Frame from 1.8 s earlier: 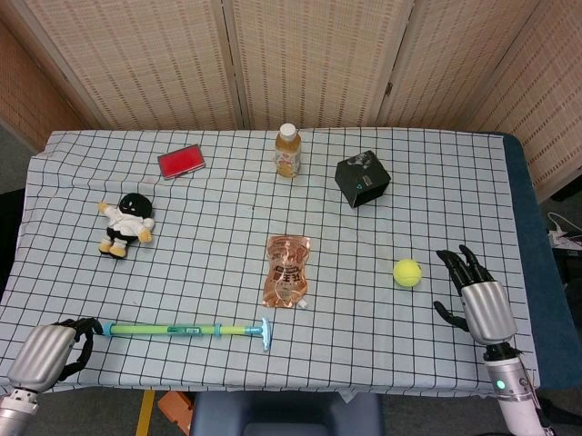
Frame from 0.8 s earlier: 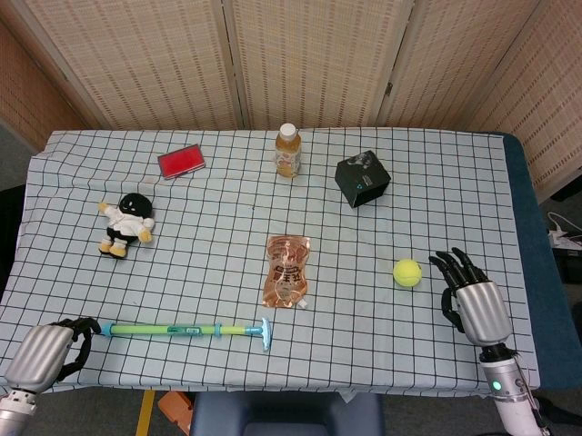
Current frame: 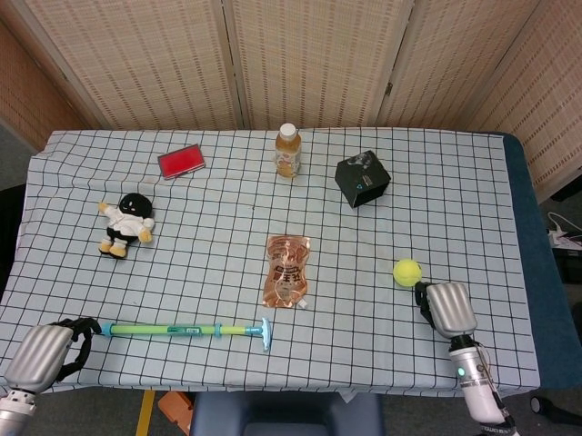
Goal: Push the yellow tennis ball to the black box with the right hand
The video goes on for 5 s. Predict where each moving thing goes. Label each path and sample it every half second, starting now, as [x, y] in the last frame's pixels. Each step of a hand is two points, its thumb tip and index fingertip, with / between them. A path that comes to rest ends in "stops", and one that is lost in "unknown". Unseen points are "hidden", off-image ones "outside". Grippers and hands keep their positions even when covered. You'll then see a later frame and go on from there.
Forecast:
yellow tennis ball: [407, 272] [407, 272] [407, 272] [405, 269] [399, 262] [392, 256] [386, 251] [378, 245] [379, 245] [382, 235] [383, 228]
right robot hand: [424, 294]/[418, 302] [417, 297]/[413, 306] [417, 295]/[413, 304] [415, 289]/[410, 297] [409, 281]/[404, 288] [403, 274]/[398, 280] [398, 267]/[393, 273] [386, 268]/[380, 274] [372, 265]/[367, 272] [375, 255]/[370, 261] [384, 249]/[380, 254]

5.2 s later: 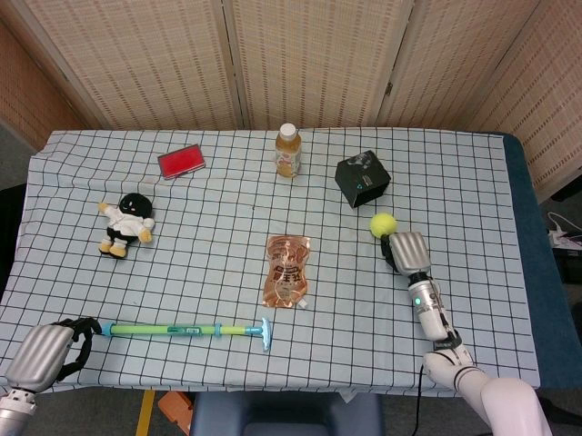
yellow tennis ball: [383, 225] [381, 221] [380, 215] [381, 211] [383, 209] [382, 207] [381, 207] [380, 205] [377, 202] [375, 198] hidden
left robot hand: [88, 332]/[100, 332] [88, 331]/[100, 331] [86, 329]/[98, 329] [84, 327]/[96, 327] [82, 325]/[94, 325] stops
right robot hand: [387, 246]/[384, 252] [387, 242]/[383, 247] [387, 234]/[383, 239] [389, 228]/[386, 234] [394, 225]/[391, 231] [396, 222]/[393, 227] [395, 221]/[391, 225] [392, 223]/[386, 224] [390, 224]/[381, 216] [383, 227]/[378, 205] [379, 234]/[376, 192]

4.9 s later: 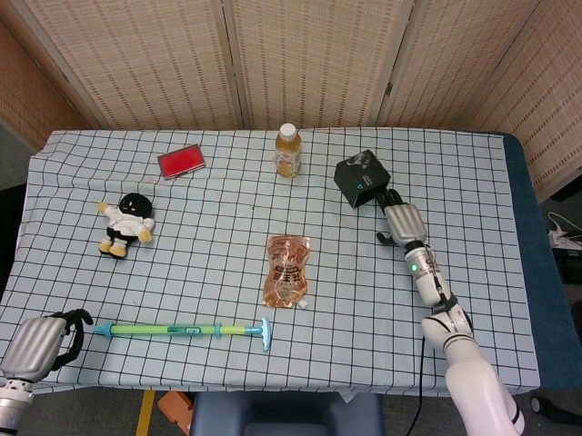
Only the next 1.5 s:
right robot hand: [378, 234]/[376, 192] [381, 234]/[378, 192] [393, 234]/[389, 206] [434, 273]/[442, 224]

